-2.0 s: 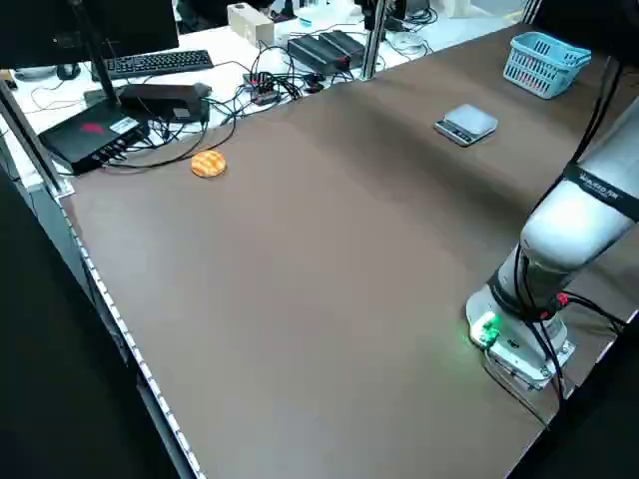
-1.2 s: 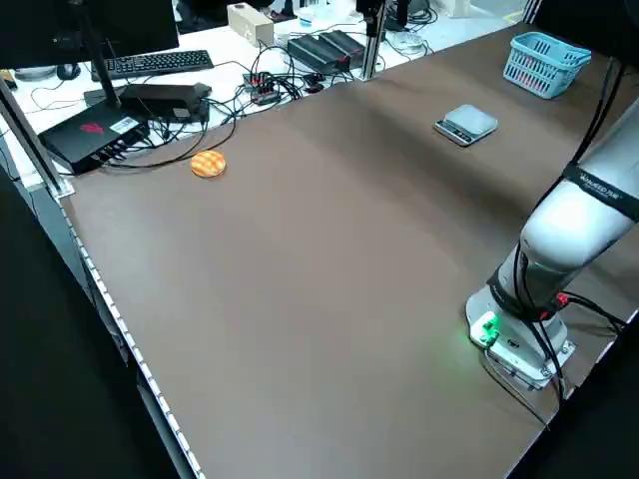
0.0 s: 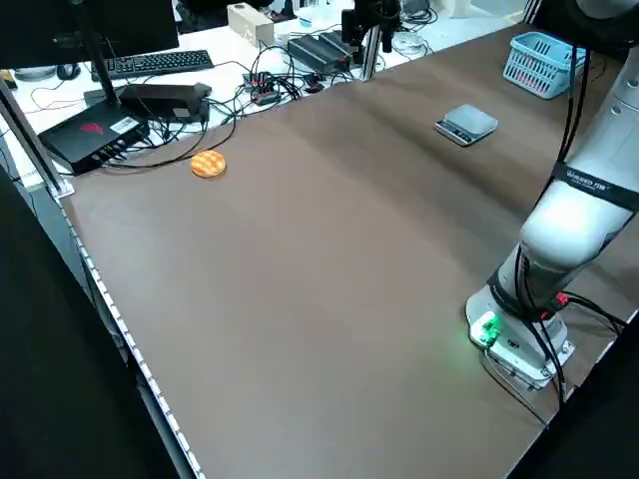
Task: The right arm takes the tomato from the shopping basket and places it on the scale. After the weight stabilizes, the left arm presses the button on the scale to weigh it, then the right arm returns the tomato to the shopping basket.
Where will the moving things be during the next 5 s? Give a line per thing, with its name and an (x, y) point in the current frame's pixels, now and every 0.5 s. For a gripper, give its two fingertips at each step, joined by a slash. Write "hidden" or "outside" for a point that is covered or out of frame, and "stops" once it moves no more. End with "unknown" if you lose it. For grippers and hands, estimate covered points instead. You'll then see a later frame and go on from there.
left gripper: (357, 63)/(387, 52) (363, 63)/(393, 53) (368, 64)/(400, 53) (372, 63)/(404, 54) (369, 59)/(404, 55) (366, 54)/(404, 55) (367, 52)/(406, 56) (373, 53)/(410, 57) (380, 54)/(414, 58) (382, 57)/(413, 63) (390, 57)/(417, 66)

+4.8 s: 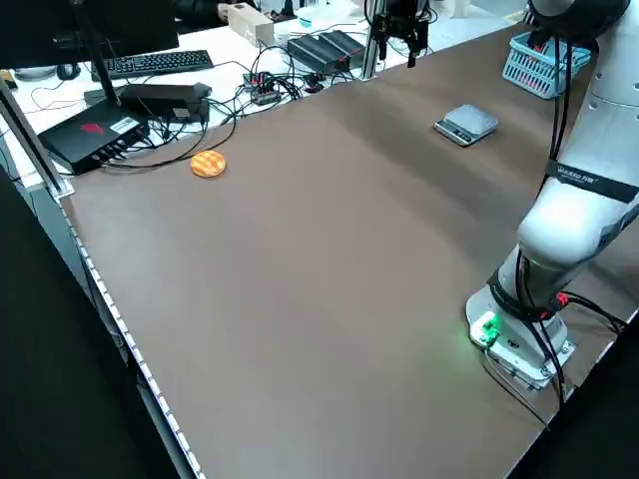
red-orange tomato: (536, 53) (541, 42) (538, 36) (531, 33) (516, 41) (500, 58) (493, 75) (486, 91) (483, 101) stops
left gripper: (382, 60)/(410, 68) (403, 52)/(426, 64) (417, 54)/(433, 64) (428, 60)/(437, 65) (437, 64)/(441, 66) (443, 68)/(447, 70) (447, 79)/(451, 81) (452, 90)/(456, 92) stops
right gripper: (537, 54)/(531, 46) (542, 41)/(536, 35) (538, 35)/(533, 29) (531, 31)/(526, 25) (516, 40)/(512, 33) (500, 57)/(496, 50) (493, 73)/(489, 66) (486, 89)/(483, 82) (482, 98)/(479, 92) stops

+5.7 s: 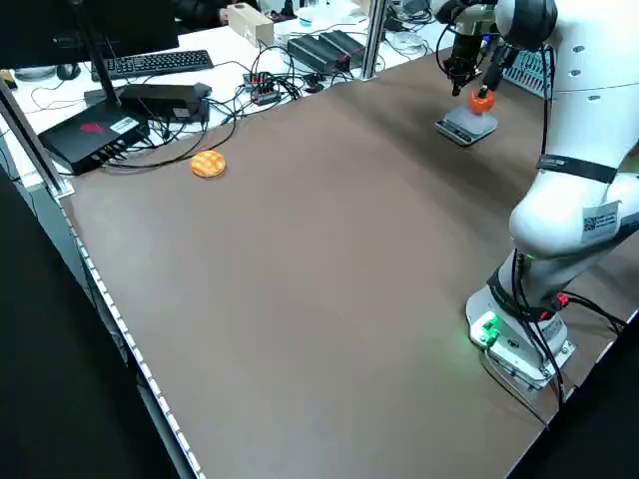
left gripper: (453, 94)/(457, 96) (453, 94)/(457, 96) (453, 94)/(457, 96) (453, 94)/(457, 96) (453, 94)/(457, 96) (453, 94)/(457, 96) (454, 95)/(458, 97) (456, 107)/(460, 108) (458, 115)/(462, 117) (455, 118)/(459, 120) (456, 123)/(460, 125)
right gripper: (480, 97)/(477, 92) (481, 98)/(478, 92) (481, 98)/(478, 93) (481, 99)/(478, 93) (481, 99)/(477, 93) (487, 84)/(479, 77) (492, 71)/(482, 64) (497, 69)/(487, 62) stops

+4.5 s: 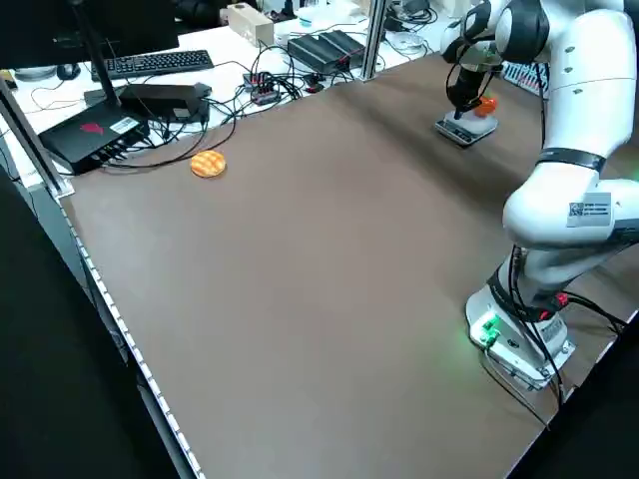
left gripper: (455, 118)/(459, 120) (456, 124)/(460, 126) (456, 127)/(460, 129) (456, 129)/(460, 131) (455, 131)/(459, 133) (455, 128)/(459, 130) (455, 125)/(459, 127) (455, 121)/(459, 123) (433, 90)/(437, 92) (410, 69)/(415, 72) (388, 70)/(399, 74)
right gripper: (501, 68)/(490, 61) (501, 68)/(490, 61) (501, 68)/(490, 61) (501, 68)/(490, 61) (501, 68)/(490, 61) (501, 68)/(490, 61) (501, 68)/(490, 61) (501, 68)/(490, 61) (513, 49)/(503, 42) (521, 36)/(512, 29) (520, 36)/(511, 29)

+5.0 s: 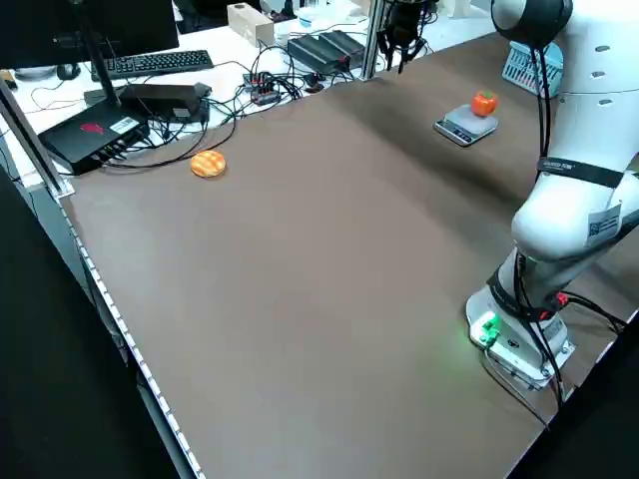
red-orange tomato: (484, 104) (484, 104) (484, 104) (484, 104) (484, 104) (484, 104) (484, 104) (483, 104) (487, 91) (491, 78) (501, 63)
left gripper: (388, 70)/(399, 74) (353, 57)/(389, 61) (349, 46)/(385, 46) (348, 36)/(382, 32) (350, 29)/(382, 21) (358, 28)/(390, 20) (363, 29)/(394, 20) (357, 32)/(389, 24) stops
right gripper: (520, 36)/(511, 29) (502, 66)/(499, 61) (497, 78)/(493, 73) (493, 89)/(488, 85) (489, 97)/(484, 93) (491, 98)/(485, 93) (491, 99)/(485, 94) (491, 98)/(485, 93) (494, 86)/(488, 81) (496, 73)/(491, 69) (504, 59)/(499, 54)

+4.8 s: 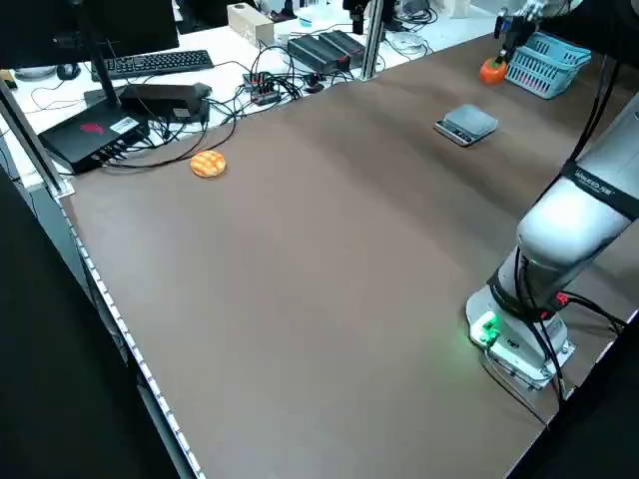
red-orange tomato: (493, 71) (512, 51) (530, 31) (539, 24) (532, 40) (531, 49) (531, 51) hidden hidden hidden hidden
right gripper: (497, 66)/(492, 62) (515, 48)/(510, 42) (532, 29)/(527, 23) (540, 24)/(535, 17) (532, 40)/(527, 33) (531, 47)/(526, 40) (531, 49)/(526, 42) (532, 49)/(526, 41) (533, 49)/(525, 41) outside outside

